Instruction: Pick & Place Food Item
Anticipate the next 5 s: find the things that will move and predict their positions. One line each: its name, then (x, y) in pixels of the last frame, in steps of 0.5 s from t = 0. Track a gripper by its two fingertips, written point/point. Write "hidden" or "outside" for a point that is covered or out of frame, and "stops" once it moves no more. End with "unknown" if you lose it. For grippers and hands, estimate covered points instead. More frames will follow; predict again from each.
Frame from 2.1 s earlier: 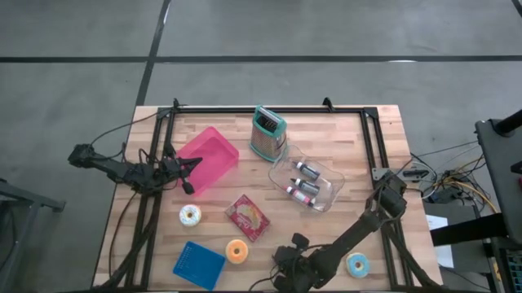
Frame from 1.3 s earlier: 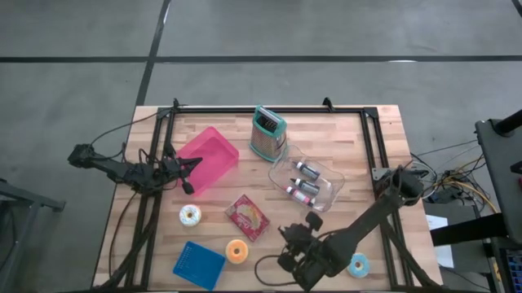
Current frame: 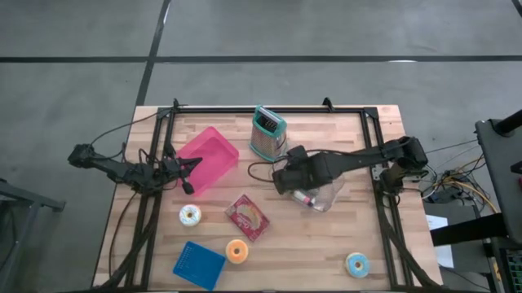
robot's right gripper: (291, 167)/(295, 166) (291, 169)/(294, 167) (288, 174)/(292, 172) (285, 173)/(288, 171) (287, 178)/(290, 176) (288, 179)/(291, 177) (288, 179)/(291, 177) (287, 181)/(292, 176) (287, 181)/(292, 176) (286, 178)/(292, 173) (281, 180)/(286, 173)

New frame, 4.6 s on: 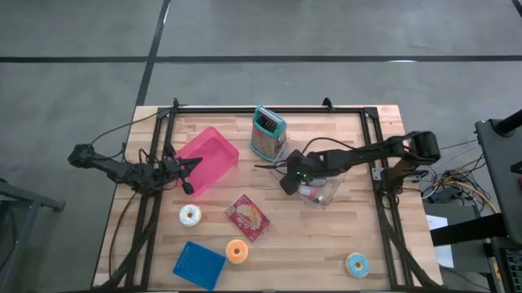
robot's left gripper: (202, 158)/(202, 158) (202, 158)/(202, 158) (202, 158)/(202, 158) (202, 158)/(202, 158) (202, 158)/(202, 158) (202, 158)/(202, 158) (202, 158)/(202, 158) (202, 158)/(202, 158) (202, 158)/(202, 158) (206, 169)/(206, 169) (204, 169)/(204, 170)
robot's right gripper: (285, 177)/(291, 172) (279, 184)/(284, 176) (278, 207)/(280, 197) (274, 226)/(275, 214) (275, 241)/(274, 230) (277, 242)/(275, 232) (276, 240)/(273, 231) (276, 239)/(273, 230) (313, 251)/(308, 242) (325, 217)/(323, 207) (323, 206)/(322, 197)

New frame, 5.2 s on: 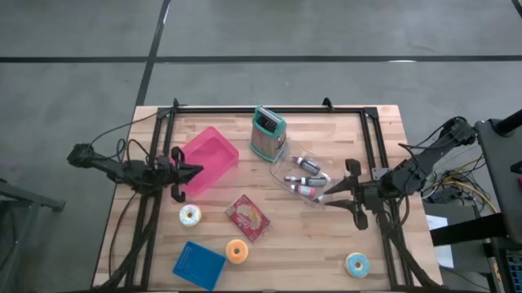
robot's left gripper: (203, 167)/(203, 168) (203, 182)/(203, 183) (222, 174)/(222, 174) (246, 184)/(246, 184) (246, 181)/(246, 181) (246, 183)/(250, 192) (244, 196)/(249, 205) (240, 203)/(247, 210) (236, 202)/(243, 209) (237, 203)/(242, 208) (240, 204)/(240, 204)

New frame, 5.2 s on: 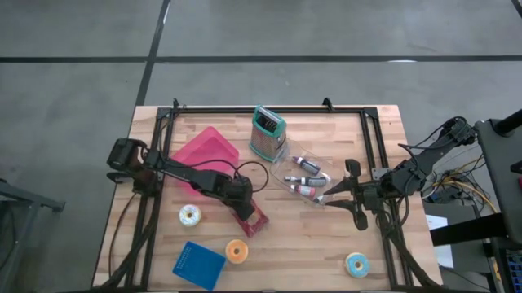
red snack packet: (248, 215) (250, 214) (250, 201) (246, 172) (231, 151) (214, 142) (201, 148) (201, 159) (204, 165) stops
robot's left gripper: (242, 202)/(242, 202) (243, 201)/(243, 201) (248, 192)/(248, 192) (243, 168)/(243, 168) (227, 150)/(228, 150) (206, 137)/(206, 137) (197, 145)/(197, 145) (192, 156)/(192, 156) (191, 165)/(191, 165) (189, 173)/(189, 173) (190, 174)/(191, 174)

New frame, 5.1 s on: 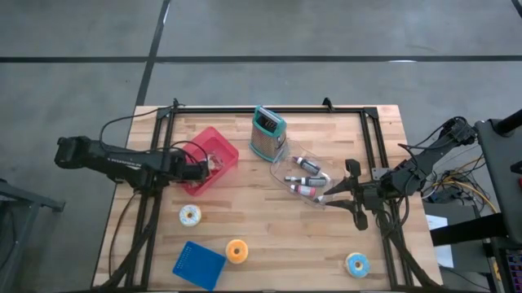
robot's left gripper: (190, 174)/(190, 174) (192, 175)/(192, 175) (190, 176)/(197, 174) (189, 176)/(198, 174) (194, 167)/(203, 167) (204, 155)/(213, 157) (208, 179)/(217, 181) (201, 201)/(211, 202) (194, 216)/(204, 217) (188, 218)/(198, 218) (189, 218)/(199, 218)

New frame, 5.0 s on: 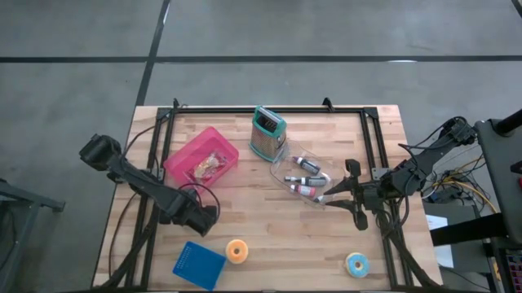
white sprinkled donut: hidden (190, 215) (190, 216) (190, 217) (191, 217) hidden (208, 239) (203, 248) (201, 255) (204, 264) (203, 265)
robot's left gripper: (189, 218)/(199, 218) (190, 217)/(200, 217) (192, 219)/(201, 220) (194, 221)/(197, 222) (194, 219)/(197, 220) (206, 220)/(208, 221) (209, 238)/(211, 240) (200, 258)/(201, 261) (199, 264)/(200, 267) (200, 274)/(201, 277) (199, 274)/(199, 278)

